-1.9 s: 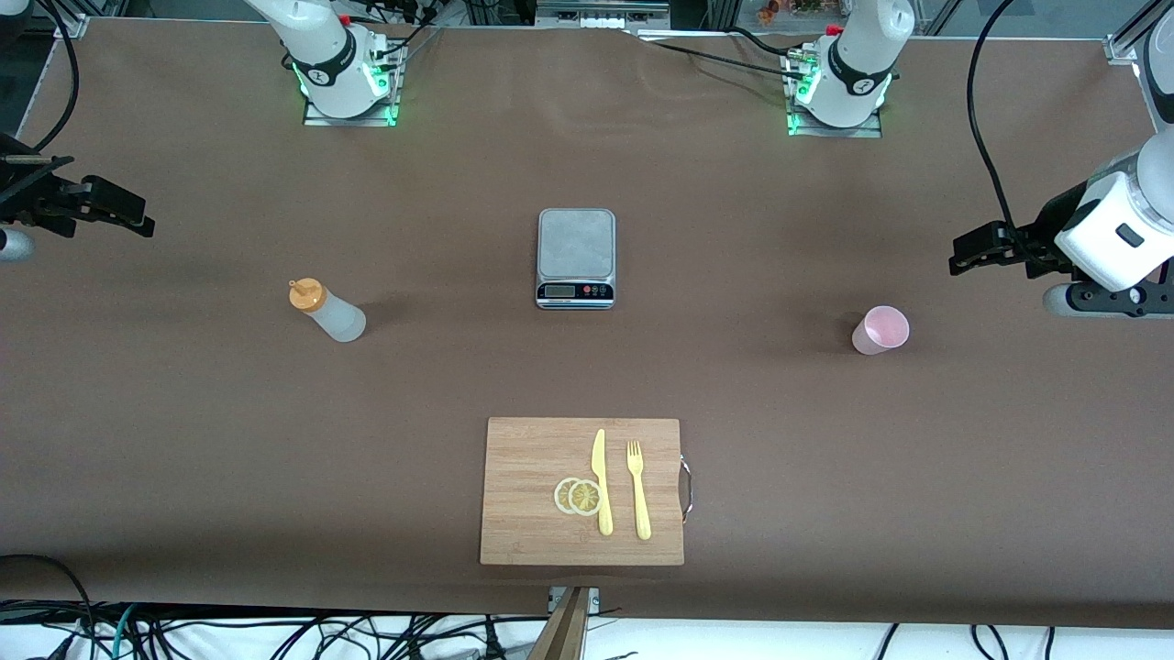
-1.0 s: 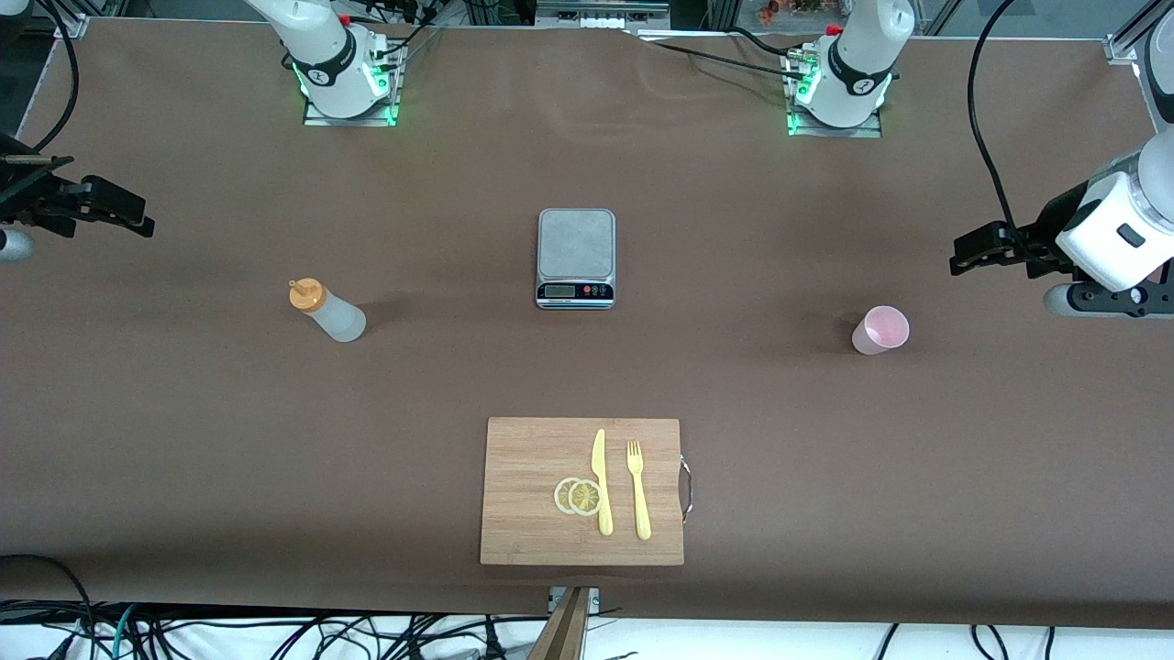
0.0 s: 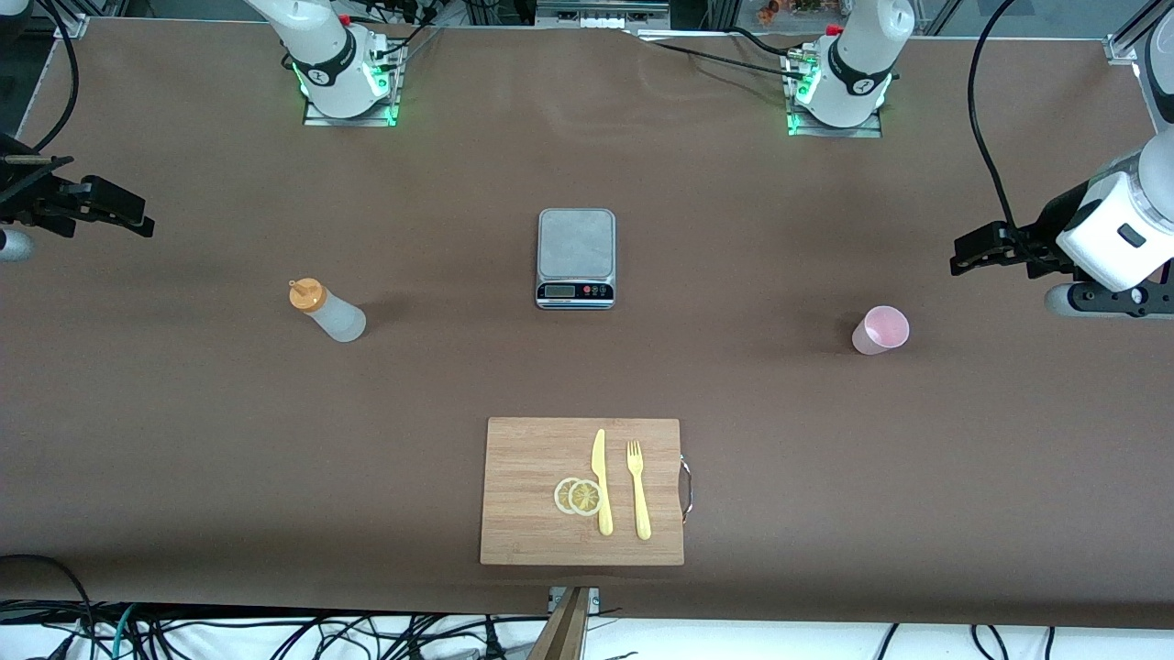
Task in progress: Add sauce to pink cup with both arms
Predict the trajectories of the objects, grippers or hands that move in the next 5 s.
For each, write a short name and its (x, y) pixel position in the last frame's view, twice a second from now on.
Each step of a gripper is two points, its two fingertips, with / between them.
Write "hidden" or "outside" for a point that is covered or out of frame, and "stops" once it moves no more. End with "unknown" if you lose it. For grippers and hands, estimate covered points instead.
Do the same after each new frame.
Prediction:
robot's left gripper: (956, 267)/(1026, 269) (956, 267)/(1026, 269) (956, 272)/(1025, 274) (956, 295)/(1018, 305) (934, 315)/(990, 322) (910, 321)/(962, 327) (903, 333)/(952, 339) (896, 328)/(943, 333) (891, 327)/(928, 331) (903, 330)/(908, 330) (882, 332)/(883, 332)

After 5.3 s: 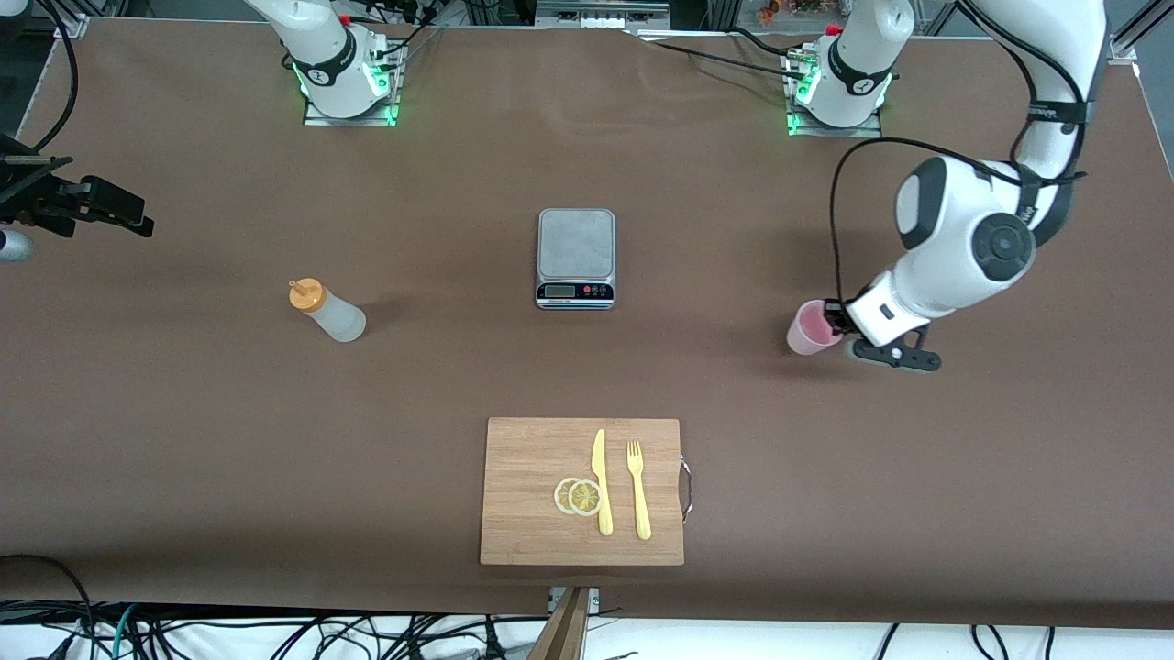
pink cup: (814, 326) (737, 298) (659, 270) (608, 254) (585, 248) stops
robot's left gripper: (833, 329)/(835, 329) (740, 292)/(742, 293) (665, 255)/(667, 256) (623, 247)/(625, 247) (603, 238)/(605, 238) (595, 238)/(598, 237) (578, 240)/(612, 236) (577, 251)/(630, 247) (662, 294)/(721, 286) (828, 315)/(885, 301) (960, 294)/(1022, 287)
robot's right gripper: (74, 230)/(147, 231) (74, 230)/(146, 231) (74, 230)/(146, 231) (74, 230)/(146, 231) (74, 230)/(146, 231) (74, 230)/(146, 231) (74, 230)/(146, 231) (92, 214)/(162, 214) (107, 235)/(157, 207) (186, 299)/(198, 251) (242, 334)/(238, 280)

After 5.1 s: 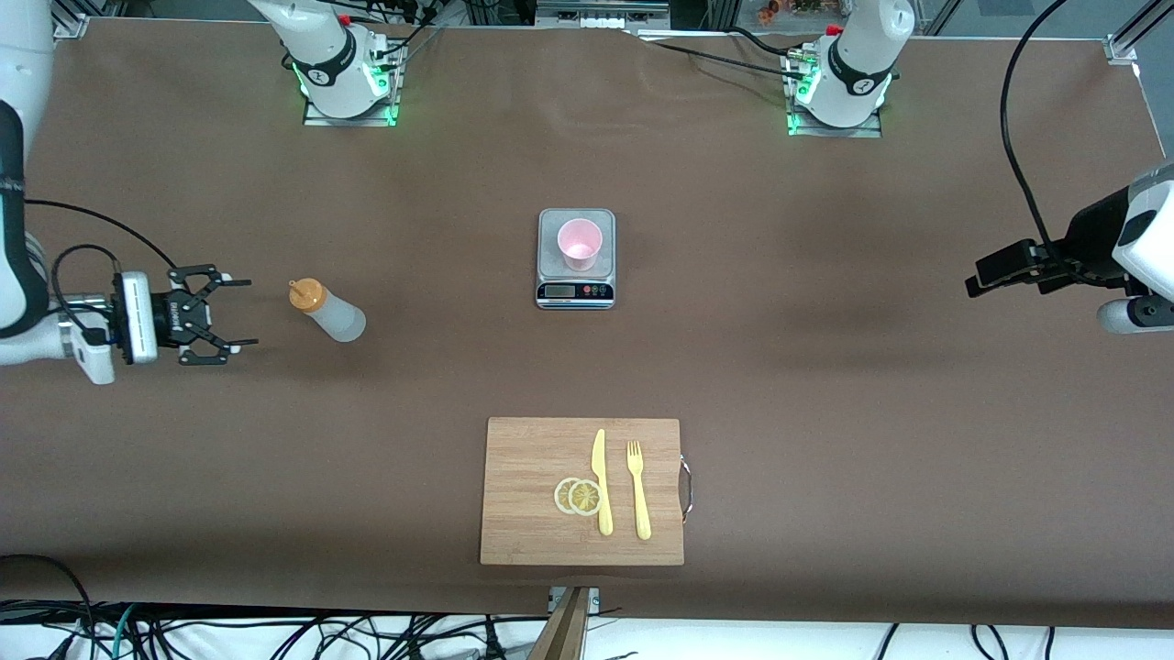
sauce bottle with orange cap: (328, 312) (328, 312) (328, 312) (329, 312) (342, 315) (370, 321) (407, 320) (441, 311) (465, 283) (481, 273) (495, 263)
robot's left gripper: (972, 288)/(1037, 285) (988, 268)/(1059, 268) (992, 265)/(1065, 267) (986, 265)/(1059, 268) stops
robot's right gripper: (257, 338)/(251, 285) (308, 338)/(298, 291) (331, 332)/(321, 289) (347, 319)/(341, 295) (360, 318)/(355, 299) (384, 327)/(377, 306) (426, 340)/(420, 319) (453, 325)/(446, 307) (473, 298)/(466, 279) (498, 277)/(493, 258) (494, 269)/(488, 251)

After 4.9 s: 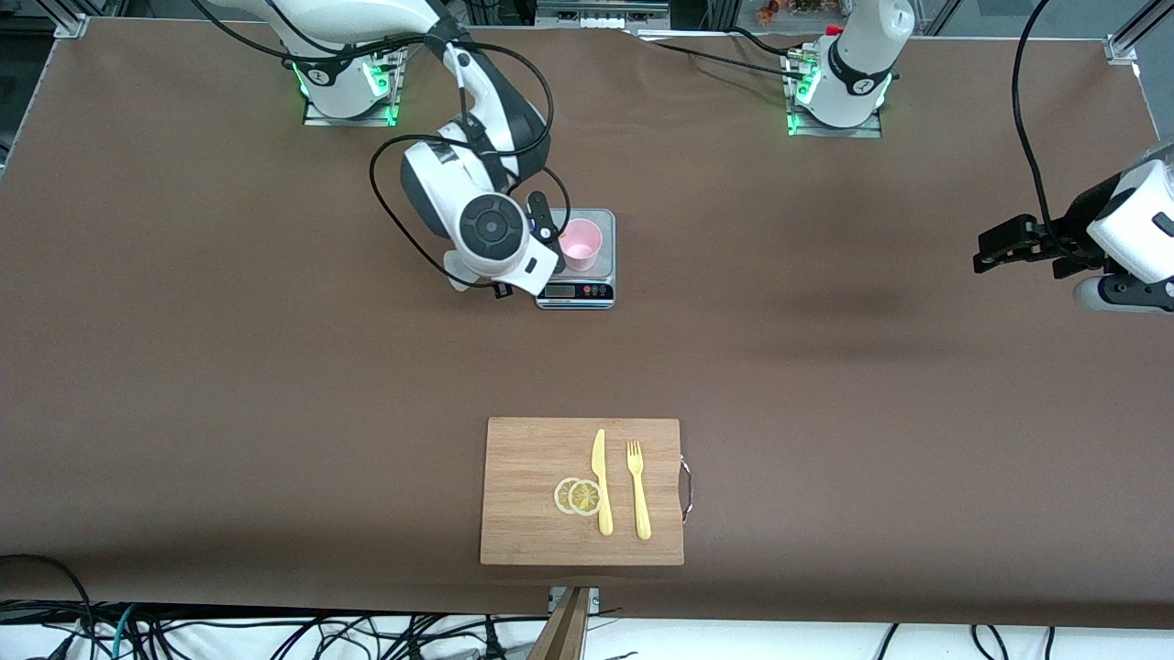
sauce bottle with orange cap: (493, 264) (501, 259) (506, 250) (508, 242) (508, 231) stops
robot's right gripper: (493, 271)/(487, 252) (494, 267)/(489, 249) (498, 261)/(495, 242) (494, 256)/(492, 238) (495, 246)/(494, 228) stops

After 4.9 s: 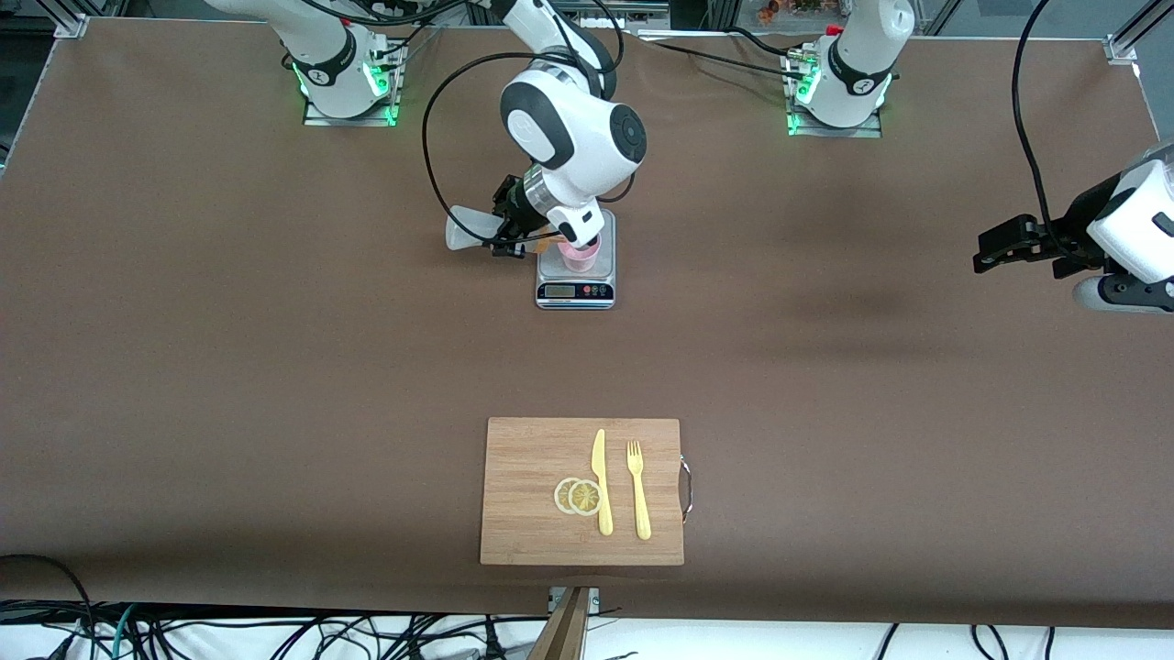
sauce bottle with orange cap: (499, 235) (504, 238) (504, 242) (503, 245) (493, 252) (461, 268) (421, 282) (380, 291) (361, 301) (353, 305) (347, 310)
robot's right gripper: (485, 247)/(486, 230) (492, 250)/(493, 233) (496, 255)/(498, 237) (490, 260)/(491, 241) (498, 258)/(498, 240) (466, 281)/(464, 261) (434, 297)/(429, 278) (385, 305)/(378, 287) (377, 305)/(371, 289) (368, 312)/(361, 294) (339, 334)/(326, 292)

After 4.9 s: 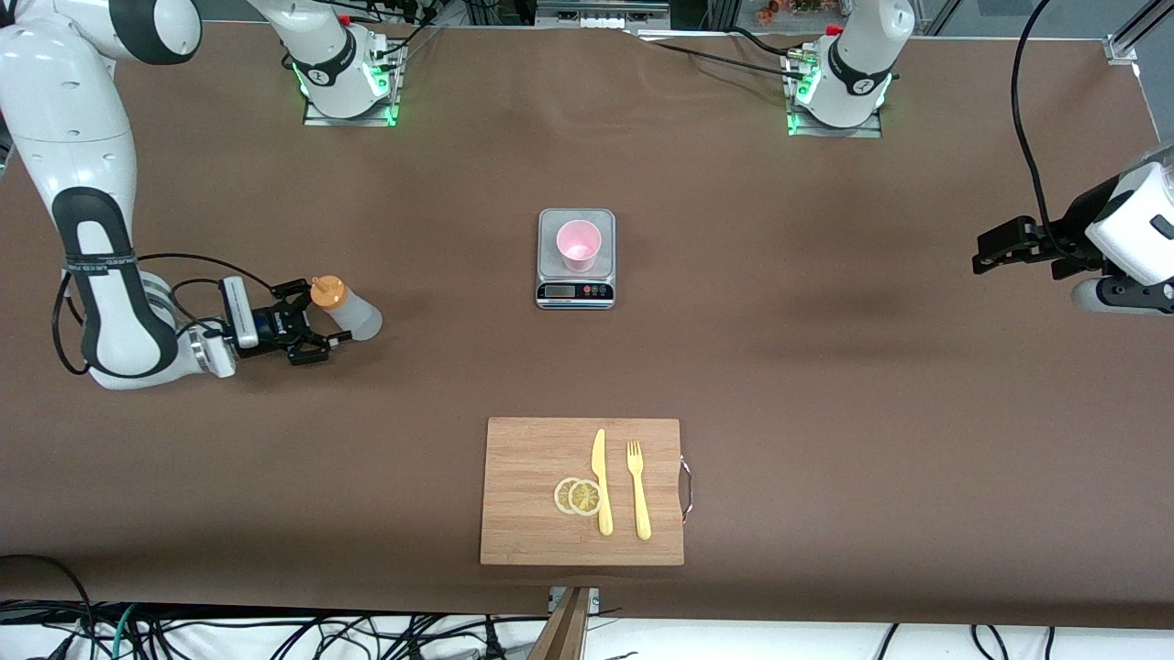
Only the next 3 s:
robot's right gripper: (349, 331)/(336, 291) (289, 339)/(279, 293) (209, 328)/(205, 271) (188, 303)/(191, 247) (125, 252)/(156, 212) (110, 217)/(175, 210) (91, 214)/(160, 216)

